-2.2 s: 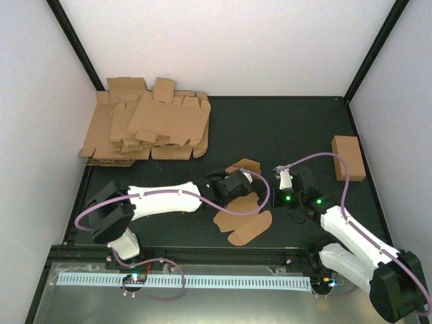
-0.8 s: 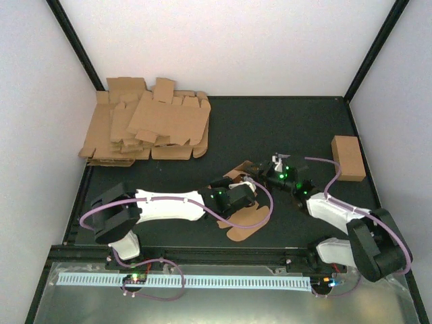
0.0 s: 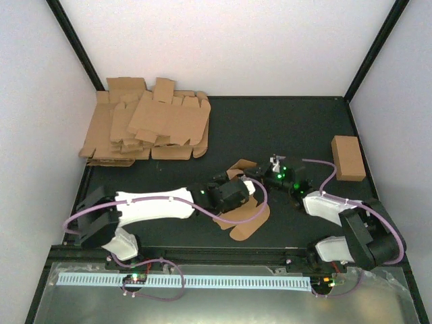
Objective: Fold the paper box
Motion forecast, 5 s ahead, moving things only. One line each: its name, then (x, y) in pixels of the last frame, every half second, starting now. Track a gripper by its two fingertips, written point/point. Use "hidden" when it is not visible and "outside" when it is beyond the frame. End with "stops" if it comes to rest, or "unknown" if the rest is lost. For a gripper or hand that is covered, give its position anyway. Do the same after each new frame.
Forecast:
robot's left gripper: (224, 175)/(234, 195) (210, 157)/(228, 173) (215, 174)/(230, 185) (214, 179)/(226, 188) (214, 180)/(224, 187) (219, 181)/(229, 191) (220, 181)/(230, 193) (222, 181)/(233, 193) (222, 183)/(233, 195) (222, 181)/(235, 197) (222, 174)/(235, 186)
robot's right gripper: (244, 171)/(245, 173) (244, 171)/(245, 173) (244, 172)/(244, 174) (243, 173)/(244, 176) (242, 170)/(244, 176) (248, 168)/(255, 170) (256, 190)/(264, 190) (254, 194)/(254, 194) (253, 184)/(253, 184) (248, 168)/(251, 168) (244, 172)/(245, 173)

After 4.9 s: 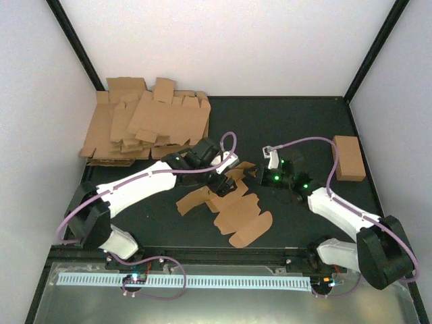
robot's left gripper: (222, 175)/(236, 188) (225, 178)/(234, 186) (226, 182)/(234, 189) (226, 181)/(235, 190) (221, 171)/(235, 184) (220, 180)/(233, 191) (219, 184)/(230, 193) (220, 184)/(230, 193) (220, 184)/(230, 193) (219, 181)/(228, 189) (220, 181)/(229, 188)
robot's right gripper: (244, 172)/(245, 172) (243, 169)/(245, 169) (237, 169)/(240, 170) (234, 175)/(235, 175) (234, 177)/(235, 177) (235, 181)/(235, 181) (234, 180)/(235, 180) (239, 173)/(243, 173) (254, 171)/(267, 172) (253, 174)/(258, 173) (253, 174)/(254, 174)

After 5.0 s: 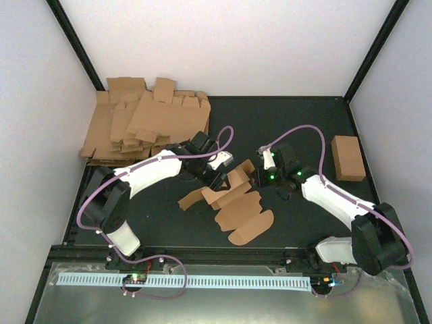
unfolded brown cardboard box: (232, 204) (228, 211) (228, 213) (228, 216) (231, 217) (232, 224) (231, 221) (228, 201) (227, 193) (228, 196) (230, 199)
robot's left gripper: (220, 181)/(229, 188) (220, 185)/(231, 193) (221, 188)/(231, 199) (221, 190)/(230, 201) (223, 189)/(232, 199) (225, 199)/(233, 210) (226, 199)/(235, 209) (216, 170)/(227, 178) (217, 170)/(227, 178) (216, 176)/(227, 184) (220, 174)/(230, 182)
robot's right gripper: (252, 175)/(253, 175) (251, 183)/(252, 182) (251, 183)/(252, 182) (250, 184)/(251, 184) (249, 185)/(250, 185) (253, 198)/(254, 198) (253, 197)/(255, 196) (242, 171)/(250, 170) (240, 161)/(241, 161) (230, 167)/(230, 167) (222, 170)/(222, 170)

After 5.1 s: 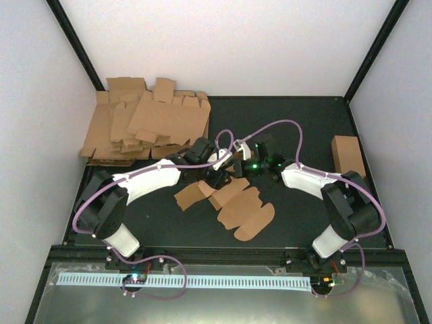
robot's right gripper: (222, 170)/(222, 170) (228, 170)/(229, 170) (240, 164)/(240, 164) (240, 166)/(240, 165) (238, 169)/(238, 169) (235, 175)/(235, 175) (240, 175)/(240, 175) (251, 180)/(251, 180) (250, 183)/(250, 183) (241, 184)/(241, 184) (236, 182)/(236, 182)

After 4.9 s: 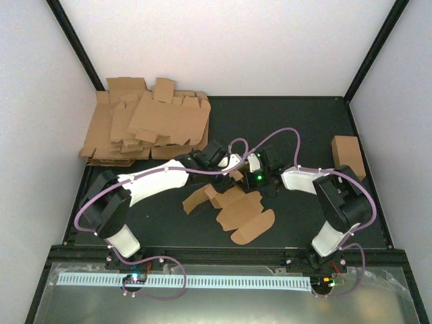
robot's right gripper: (237, 183)/(237, 183) (240, 187)/(240, 187) (241, 192)/(241, 192) (244, 189)/(244, 189) (255, 177)/(255, 177) (247, 174)/(247, 174) (241, 182)/(241, 182) (253, 173)/(262, 172) (252, 166)/(270, 163) (255, 165)/(260, 164) (257, 173)/(257, 172)

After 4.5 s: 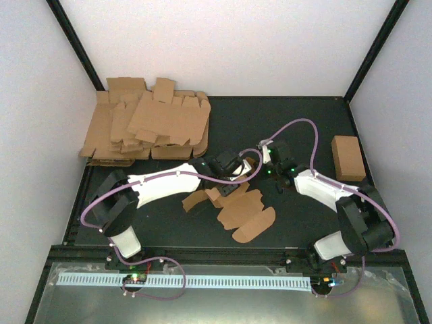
unfolded brown cardboard box: (234, 202) (233, 204) (232, 208) (227, 213) (231, 211) (235, 209) (236, 210) (235, 207) (232, 201) (219, 186) (217, 184)
robot's left gripper: (226, 176)/(235, 187) (227, 176)/(235, 188) (224, 180)/(232, 191) (223, 184)/(232, 197) (221, 185)/(233, 202) (224, 186)/(235, 200) (225, 185)/(234, 194) (225, 185)/(232, 192) (220, 177)/(228, 185) (204, 157)/(220, 172) (205, 155)/(216, 167)
robot's right gripper: (255, 165)/(260, 164) (257, 173)/(257, 173) (254, 180)/(255, 180) (254, 185)/(255, 185) (256, 180)/(257, 180) (256, 178)/(256, 178) (256, 178)/(256, 177) (257, 179)/(257, 179) (251, 171)/(252, 171) (242, 156)/(242, 156) (240, 155)/(240, 155)

